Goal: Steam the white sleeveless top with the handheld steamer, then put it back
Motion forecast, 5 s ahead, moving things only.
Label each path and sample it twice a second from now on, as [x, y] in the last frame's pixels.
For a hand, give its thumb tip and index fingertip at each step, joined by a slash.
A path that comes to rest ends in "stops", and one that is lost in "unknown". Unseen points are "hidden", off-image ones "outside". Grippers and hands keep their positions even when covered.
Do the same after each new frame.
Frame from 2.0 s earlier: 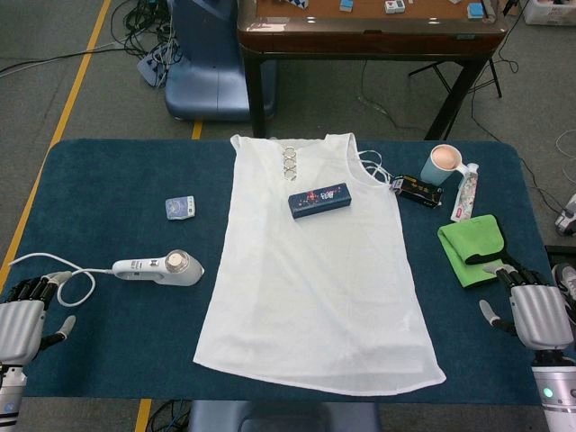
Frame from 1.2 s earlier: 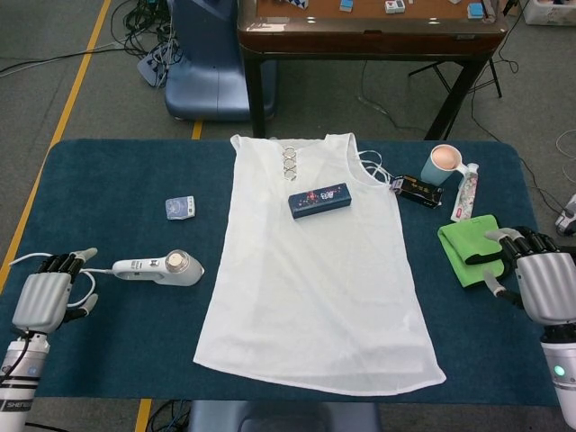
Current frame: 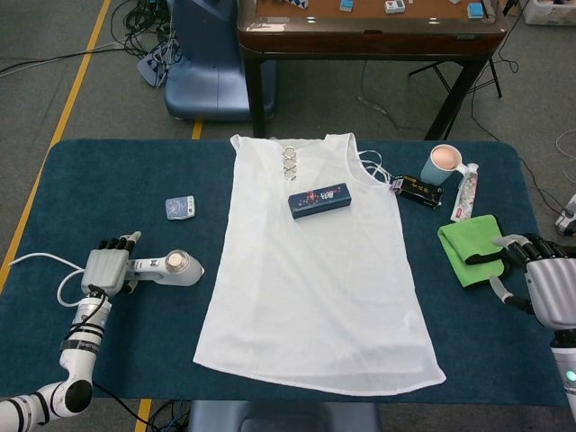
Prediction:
white handheld steamer: [163, 269] [163, 269] [163, 268] [165, 268] [166, 268] [165, 265] [171, 259] [194, 258] [222, 264] [237, 272] [244, 272]
left robot hand: [135, 280]/[140, 233] [142, 278]/[148, 237] [149, 274]/[154, 245] [156, 274]/[159, 251] [157, 273]/[158, 254] [156, 269]/[159, 251] [165, 267]/[165, 245] [188, 266]/[188, 243] [210, 268]/[216, 248] [228, 276]/[232, 257] [236, 275]/[239, 256]
right robot hand: [491, 277]/[492, 241] [497, 278]/[499, 242] [499, 279]/[502, 242] [504, 282]/[506, 245] [501, 283]/[503, 247] [497, 283]/[500, 247] [473, 290]/[471, 254] [423, 309]/[409, 268] [386, 335]/[362, 300] [389, 346]/[366, 308] [391, 355]/[368, 310]

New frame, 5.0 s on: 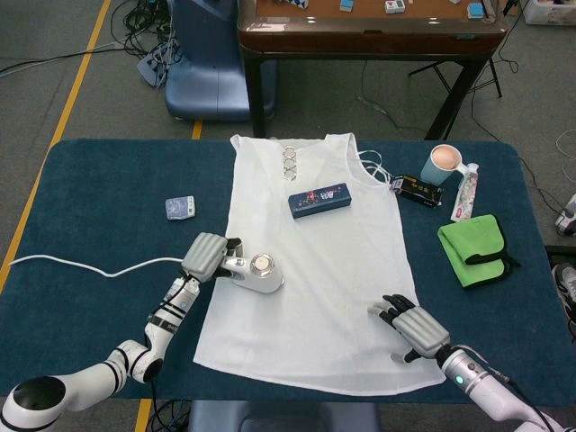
white handheld steamer: [245, 272] [250, 268] [251, 273] [250, 279] [249, 281] [252, 289] [246, 280] [249, 279] [260, 287] [253, 274] [244, 265]
left robot hand: [237, 275]/[239, 256] [245, 272]/[246, 252] [244, 278]/[245, 258] [243, 283]/[245, 263] [242, 284]/[245, 264] [245, 292]/[248, 273] [239, 282]/[244, 264] [242, 280]/[246, 262] [252, 289]/[257, 271] [247, 276]/[250, 258] [239, 267]/[241, 249]

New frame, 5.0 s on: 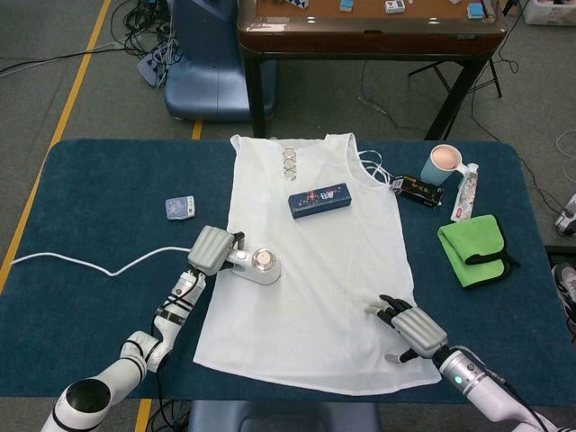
white handheld steamer: [244, 265] [263, 285] [262, 285] [239, 264] [256, 276] [267, 291] [238, 278] [205, 267] [170, 266] [163, 271] [166, 275]
left robot hand: [239, 267]/[241, 249] [256, 287]/[259, 270] [255, 287]/[259, 270] [232, 266]/[234, 248] [249, 278]/[253, 261] [260, 292]/[265, 274] [232, 280]/[235, 263] [197, 271]/[201, 253] [160, 272]/[164, 253] [154, 277]/[157, 257] [155, 284]/[161, 242]
right robot hand: [385, 356]/[364, 310] [386, 358]/[365, 311] [387, 358]/[366, 311] [385, 357]/[364, 311] [386, 358]/[365, 311] [387, 359]/[366, 312] [385, 358]/[364, 312] [385, 357]/[364, 309] [382, 343]/[364, 292] [402, 307]/[392, 248] [413, 295]/[407, 234]

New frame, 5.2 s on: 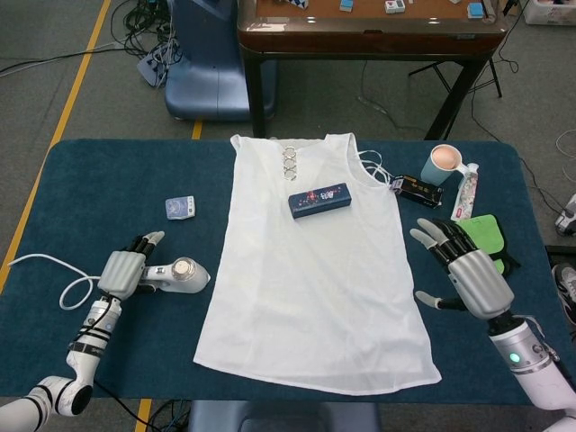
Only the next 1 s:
left robot hand: [156, 287]/[164, 233] [141, 282]/[133, 224] [102, 289]/[87, 230]
right robot hand: [416, 293]/[410, 231] [431, 289]/[430, 227] [458, 291]/[465, 231]

